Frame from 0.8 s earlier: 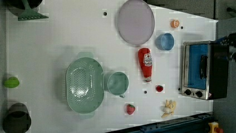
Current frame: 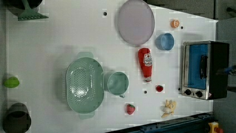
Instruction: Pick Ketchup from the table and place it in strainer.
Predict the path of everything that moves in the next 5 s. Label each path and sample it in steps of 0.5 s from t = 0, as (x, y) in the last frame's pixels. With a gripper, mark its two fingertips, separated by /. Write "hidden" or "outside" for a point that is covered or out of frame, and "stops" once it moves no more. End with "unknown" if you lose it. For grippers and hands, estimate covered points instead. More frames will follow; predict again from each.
black robot gripper: (217, 72)/(227, 73) (181, 65)/(194, 73) (165, 65)/(178, 68) (152, 65)/(165, 68) (140, 72)/(153, 72) (139, 71)/(147, 72) (150, 74)/(154, 73) (176, 66)/(179, 67) (169, 66)/(173, 67) (130, 81)/(133, 82) (96, 85)/(100, 85)

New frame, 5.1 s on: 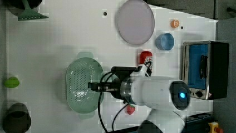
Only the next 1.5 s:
black robot gripper: (88, 85)/(92, 86) (81, 83)/(90, 83) (95, 79)/(110, 82) (151, 58)/(167, 68)

